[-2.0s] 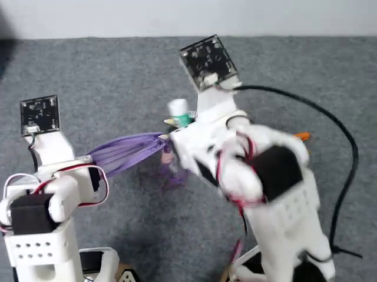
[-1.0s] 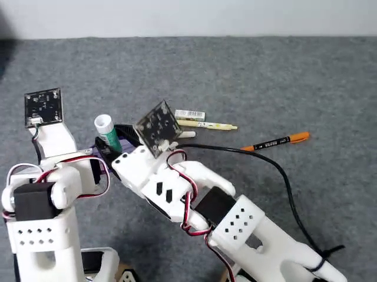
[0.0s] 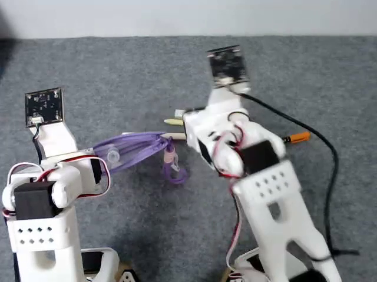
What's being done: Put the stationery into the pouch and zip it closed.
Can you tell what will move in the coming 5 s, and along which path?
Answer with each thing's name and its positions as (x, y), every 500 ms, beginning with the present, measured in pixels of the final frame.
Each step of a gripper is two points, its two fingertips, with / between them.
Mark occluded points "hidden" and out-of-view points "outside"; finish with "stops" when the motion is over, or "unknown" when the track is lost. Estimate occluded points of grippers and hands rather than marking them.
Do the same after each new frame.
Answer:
yellow pen: (201, 125) (201, 125) (202, 127) (203, 129) (207, 139) (210, 148) (212, 147) (211, 150) (211, 138) (200, 154) (167, 141)
eraser with barcode sleeve: (190, 115) (190, 115) (193, 113) (196, 111) (197, 110) hidden hidden hidden hidden hidden hidden
right gripper: (185, 118)/(204, 109) (203, 130)/(223, 122) (201, 131)/(220, 122) (200, 131)/(218, 122) (201, 138)/(219, 128) (203, 149)/(219, 138) (199, 147)/(215, 136) (201, 150)/(211, 143) (205, 138)/(213, 134) (193, 146)/(201, 143) (158, 132)/(167, 128)

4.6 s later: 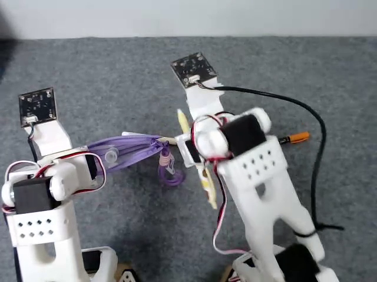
yellow pen: (197, 159) (160, 137) (123, 115) (97, 103) (115, 127) (134, 148) (130, 157) (125, 158) stops
right gripper: (190, 149)/(198, 146) (150, 128)/(159, 123) (110, 106)/(121, 101) (81, 94)/(94, 87) (100, 119)/(113, 112) (122, 140)/(135, 129) (133, 151)/(149, 136) (183, 148)/(200, 137) (248, 145)/(268, 144) (270, 135)/(289, 141) (273, 134)/(290, 143)

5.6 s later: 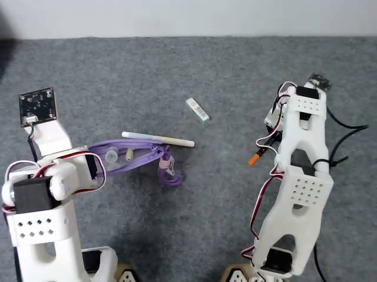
yellow pen: (125, 158) (125, 158) (125, 158) (125, 158) (125, 158) (125, 158) hidden hidden hidden (120, 159) (111, 159)
orange and black marker: (273, 138) (271, 135) (259, 128) (249, 145) (214, 145) (159, 121) (117, 119) (115, 127) (114, 137) (124, 152) (117, 151)
right gripper: (272, 133)/(280, 138) (272, 127)/(279, 131) (259, 118)/(267, 122) (246, 135)/(254, 136) (207, 138)/(221, 135) (153, 114)/(166, 108) (105, 113)/(118, 106) (103, 122)/(116, 114) (108, 139)/(119, 130) (126, 147)/(142, 128) (171, 130)/(190, 117)

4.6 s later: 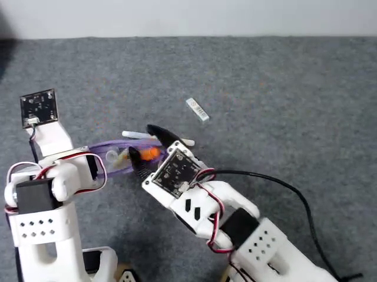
yellow pen: (120, 159) (109, 159) (103, 159) stops
orange and black marker: (127, 155) (114, 150) (107, 147) stops
eraser with barcode sleeve: (197, 110) (197, 110) (197, 110) hidden hidden hidden hidden hidden (209, 143) (209, 141) (187, 136)
purple zipper pouch: (124, 157) (119, 155) (115, 153) stops
left gripper: (84, 163)/(88, 162) (77, 161)/(81, 159) (73, 160)/(78, 158) stops
right gripper: (130, 147)/(148, 127) (181, 125)/(200, 114) (207, 112)/(228, 106) (197, 112)/(217, 106) (191, 114)/(210, 108) (192, 120)/(211, 114) (196, 129)/(214, 122) (199, 137)/(215, 130) (201, 143)/(213, 138) (200, 141)/(211, 136) (177, 137)/(190, 130)

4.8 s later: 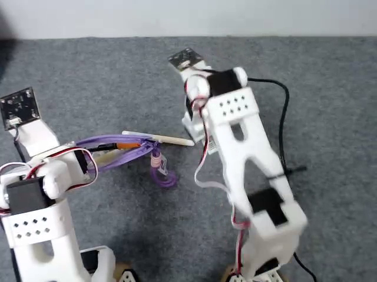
eraser with barcode sleeve: (209, 140) (155, 131) (101, 122) (108, 133) (110, 143) (109, 149) (109, 154) stops
right gripper: (199, 139)/(210, 133) (145, 134)/(160, 126) (91, 129)/(110, 118) (98, 140)/(116, 127) (100, 149)/(117, 136) (120, 134)/(136, 124) (154, 105)/(171, 99) (171, 110)/(190, 105) (170, 134)/(187, 125) (170, 145)/(186, 135) (172, 147)/(184, 139)

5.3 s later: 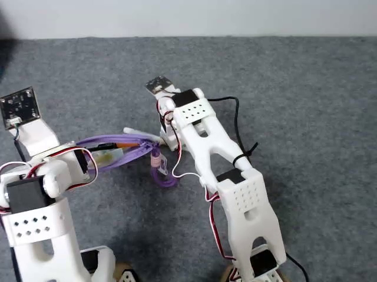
pastel gradient pen: (158, 140) (173, 147) (187, 154) (199, 160) (198, 158) (199, 163) (199, 168) (195, 169) (164, 167) (162, 170) (145, 148)
right gripper: (173, 149)/(181, 142) (186, 159)/(195, 151) (198, 169)/(208, 160) (205, 174)/(216, 164) (190, 159)/(204, 149) (190, 163)/(201, 155) (190, 167)/(199, 161) (185, 160)/(194, 156) (149, 153)/(163, 145) (147, 154)/(162, 145) (128, 129)/(144, 120)

